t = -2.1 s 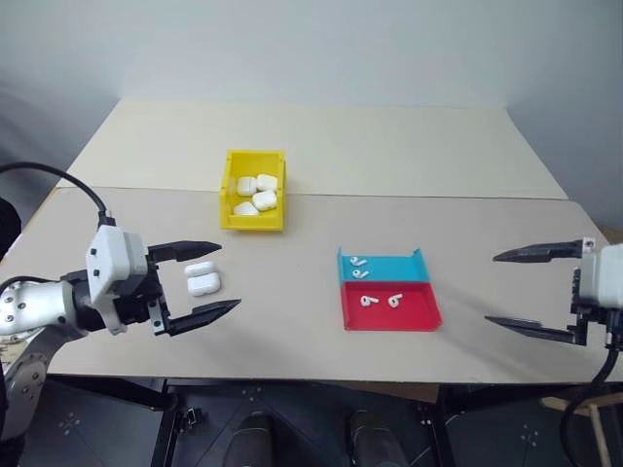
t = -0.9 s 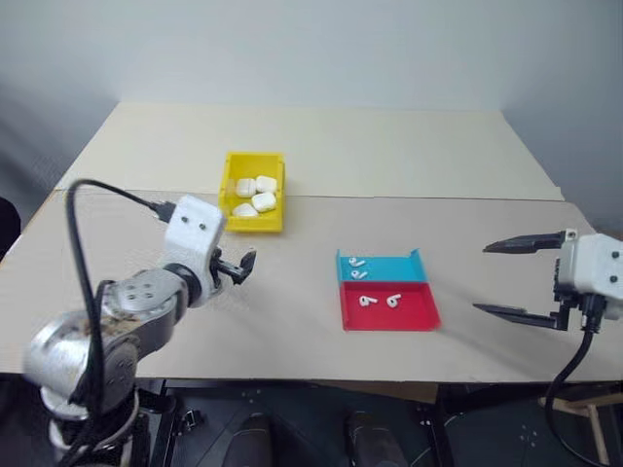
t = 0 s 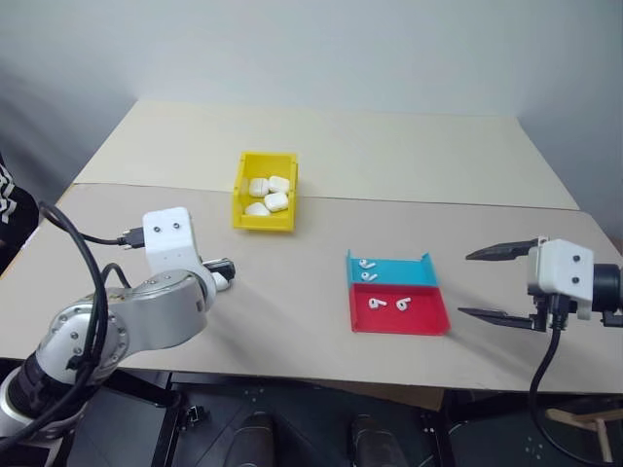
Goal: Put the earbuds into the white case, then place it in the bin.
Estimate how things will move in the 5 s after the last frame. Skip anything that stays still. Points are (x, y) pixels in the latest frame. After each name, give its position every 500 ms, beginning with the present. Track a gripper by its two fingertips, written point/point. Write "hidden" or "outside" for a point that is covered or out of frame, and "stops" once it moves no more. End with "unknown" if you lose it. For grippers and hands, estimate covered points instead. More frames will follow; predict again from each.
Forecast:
white earbud charging case: (212, 276) (212, 276) (212, 276) (212, 276) (212, 276) hidden (193, 190) (289, 210) (295, 263) (300, 305) (302, 317)
left gripper: (187, 266)/(232, 265) (188, 273)/(229, 267) (190, 278)/(231, 274) (193, 282)/(237, 276) (193, 283)/(238, 276) (190, 260)/(226, 257) (173, 201)/(214, 204) (279, 205)/(312, 233) (287, 251)/(315, 291) (294, 285)/(316, 334) (297, 294)/(317, 344)
right gripper: (465, 257)/(458, 309) (466, 268)/(458, 319) (467, 271)/(457, 320) (468, 273)/(457, 322) (469, 274)/(458, 324) (471, 272)/(458, 321) (474, 260)/(460, 310) (447, 246)/(443, 302) (419, 268)/(424, 314) (400, 285)/(412, 318) (391, 287)/(406, 312)

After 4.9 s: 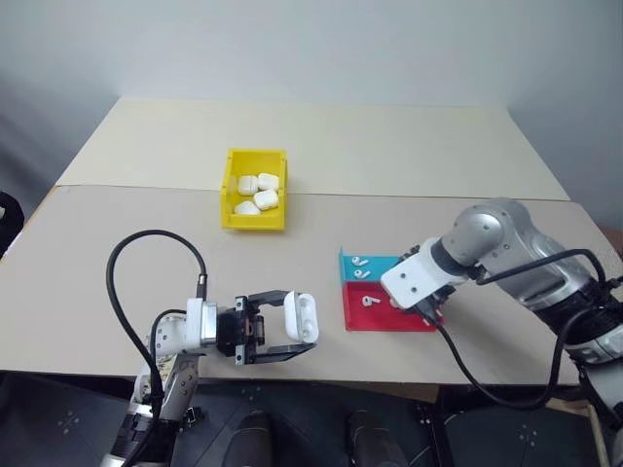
white earbud charging case: (302, 317) (303, 314) (303, 313) (305, 314) (306, 314) (307, 314) (300, 319) (286, 326) stops
white earbud: (370, 301) (370, 299) (371, 298) (371, 298) (371, 298) (371, 298) hidden hidden hidden hidden (370, 320)
left gripper: (297, 295)/(316, 344) (298, 292)/(317, 341) (297, 291)/(316, 340) (299, 291)/(318, 341) (300, 292)/(319, 341) (301, 293)/(321, 341) (295, 298)/(312, 344) (283, 306)/(297, 351) stops
right gripper: (391, 287)/(407, 312) (390, 287)/(405, 311) (391, 288)/(405, 309) (392, 290)/(404, 307) (393, 291)/(403, 306) (394, 293)/(401, 305) (386, 290)/(393, 305) (372, 284)/(379, 306) (368, 290)/(376, 312) (368, 291)/(375, 312) (370, 299)/(374, 309)

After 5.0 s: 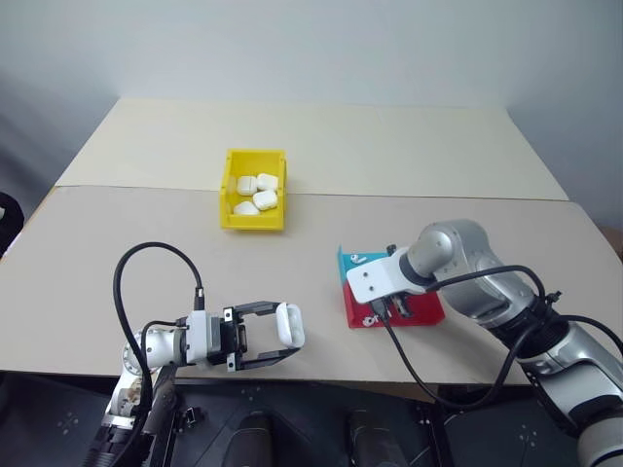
white earbud: hidden (392, 307) (400, 310) (411, 313) (413, 312) (396, 297) (396, 297) hidden hidden hidden hidden
right gripper: (370, 299)/(374, 309) (378, 286)/(381, 295) (383, 288)/(386, 297) (391, 292)/(394, 300) (395, 294)/(398, 303) (396, 291)/(399, 300) (396, 292)/(400, 302) (391, 296)/(400, 313) (390, 292)/(402, 310) (389, 288)/(404, 308) (389, 287)/(405, 306)

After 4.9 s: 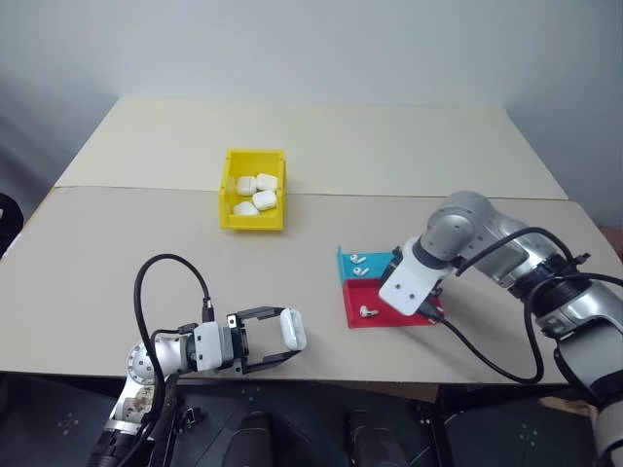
white earbud charging case: (293, 330) (293, 330) (293, 331) (295, 327) (304, 310) (314, 293) (333, 277) (342, 277) (351, 277) stops
white earbud: hidden hidden hidden hidden hidden hidden (388, 212) (379, 233) (369, 253) (365, 260) (362, 263)
left gripper: (290, 310)/(301, 350) (290, 311)/(301, 351) (290, 312)/(301, 352) (292, 309)/(303, 349) (299, 291)/(315, 333) (307, 274)/(327, 318) (325, 257)/(347, 305) (334, 257)/(358, 308) (344, 257)/(370, 312) stops
right gripper: (388, 286)/(405, 306) (390, 289)/(403, 305) (391, 291)/(401, 303) (392, 287)/(399, 298) (388, 260)/(393, 275) (385, 233)/(386, 251) (384, 201)/(382, 223) (374, 221)/(372, 244) (363, 240)/(363, 264) (358, 245)/(359, 273) (355, 243)/(356, 279)

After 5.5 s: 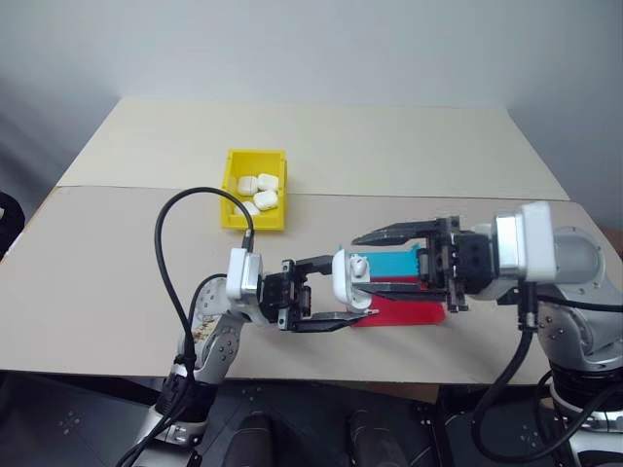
white earbud charging case: (351, 279) (309, 289) (283, 323) (291, 324) (294, 324) (296, 325) (297, 325) (298, 323) (298, 321) (303, 306) (340, 265)
white earbud: (359, 266) (313, 276) (286, 311) (293, 311) (296, 311) (299, 312) (299, 312) (300, 310) (300, 308) (304, 292) (342, 251)
white earbud: hidden (354, 258) (354, 258) (351, 257) (351, 257) (351, 257) (351, 257) (351, 256) (350, 256) (358, 222) (403, 164)
left gripper: (346, 260)/(369, 314) (302, 271)/(323, 318) (278, 305)/(295, 347) (285, 306)/(303, 347) (288, 306)/(307, 346) (291, 307)/(310, 347) (291, 307)/(310, 347) (292, 305)/(310, 345) (292, 303)/(310, 342) (296, 288)/(317, 327) (331, 250)/(357, 293)
right gripper: (351, 242)/(352, 285) (380, 225)/(378, 259) (365, 232)/(370, 254) (347, 241)/(355, 259) (346, 247)/(351, 264) (346, 247)/(351, 264) (346, 248)/(350, 263) (346, 250)/(350, 261) (347, 251)/(349, 260) (356, 216)/(357, 228) (403, 154)/(397, 173)

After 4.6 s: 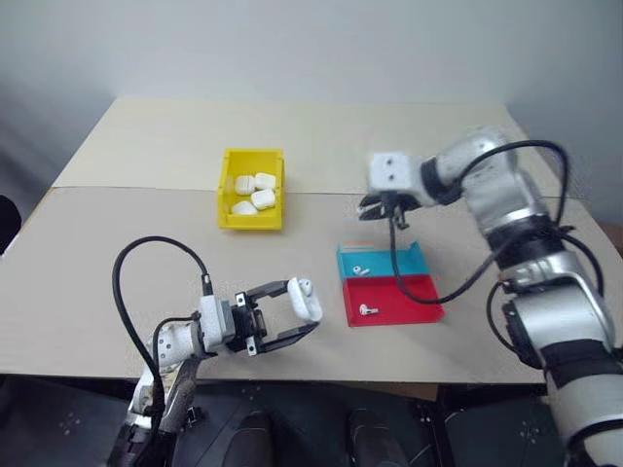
white earbud charging case: (305, 301) (349, 256) (363, 252) (361, 253) (360, 255) (358, 256) (365, 261) (371, 266) (334, 205) (287, 127) (258, 163)
white earbud: (306, 287) (351, 242) (367, 238) (366, 239) (364, 240) (363, 240) hidden hidden hidden hidden hidden
white earbud: (361, 210) (414, 153) (406, 222) (392, 236) (378, 251) (367, 264) (373, 269) (379, 273) hidden hidden hidden
left gripper: (297, 283)/(319, 322) (340, 242)/(367, 286) (355, 236)/(381, 283) (354, 237)/(378, 285) (352, 238)/(376, 287) (350, 238)/(374, 288) (356, 242)/(378, 289) (362, 246)/(383, 290) (323, 197)/(348, 225) (272, 132)/(304, 142) (242, 167)/(272, 171)
right gripper: (359, 204)/(359, 218) (414, 141)/(406, 161) (404, 210)/(398, 232) (391, 223)/(385, 246) (378, 237)/(372, 261) (368, 248)/(363, 275) (344, 248)/(340, 264) (319, 248)/(317, 253) (350, 218)/(348, 222) (384, 179)/(383, 183) (393, 190)/(392, 193)

